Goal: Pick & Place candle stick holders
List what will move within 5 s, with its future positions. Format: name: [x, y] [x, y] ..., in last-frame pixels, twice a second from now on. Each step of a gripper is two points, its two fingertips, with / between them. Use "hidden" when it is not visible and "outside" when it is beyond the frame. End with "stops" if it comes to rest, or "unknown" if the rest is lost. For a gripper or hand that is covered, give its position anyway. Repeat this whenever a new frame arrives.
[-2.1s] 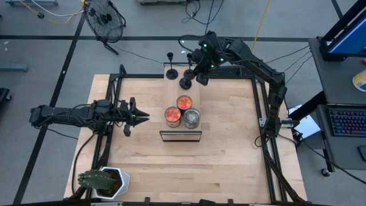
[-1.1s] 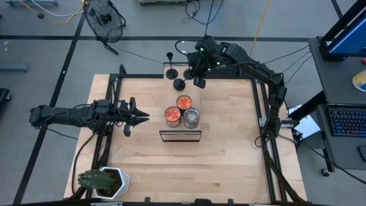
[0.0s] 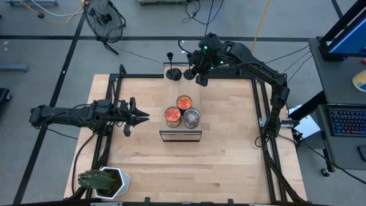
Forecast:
black candlestick holder: [182, 73] [185, 76] [188, 78] [189, 79] [191, 79] [189, 77] [186, 76] [185, 80] [185, 83] stops
robot's right gripper: [192, 71]/[192, 70] [195, 75]/[195, 75] [197, 74]/[197, 74] [197, 75]/[197, 74] [196, 74]/[196, 73] [195, 73]/[195, 73] [193, 75]/[193, 75] [193, 76]/[193, 76] [192, 78]/[192, 78] stops

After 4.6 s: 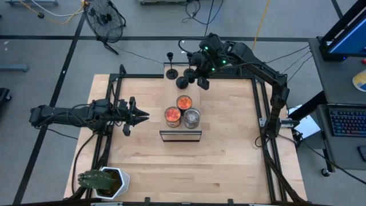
robot's right gripper: [191, 77]/[191, 77] [190, 78]/[190, 78] [190, 77]/[190, 77] [190, 77]/[190, 75] [190, 77]/[190, 75] [189, 76]/[189, 74] [185, 72]/[185, 70] [182, 71]/[183, 69] [181, 72]/[181, 70] [199, 63]/[200, 61] [218, 68]/[219, 66]

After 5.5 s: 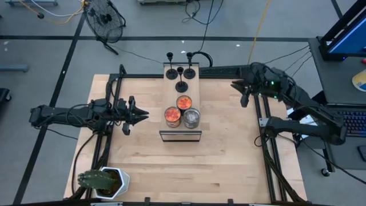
robot's left gripper: [149, 113]/[149, 117] [149, 113]/[149, 117] [149, 112]/[149, 116] [149, 112]/[149, 116] [145, 112]/[144, 115] [146, 113]/[146, 117] [143, 115]/[143, 119] [143, 118]/[142, 122] stops
robot's right gripper: [231, 83]/[232, 81] [230, 97]/[231, 95] [238, 99]/[238, 98] [233, 111]/[232, 109] [236, 108]/[236, 106] stops

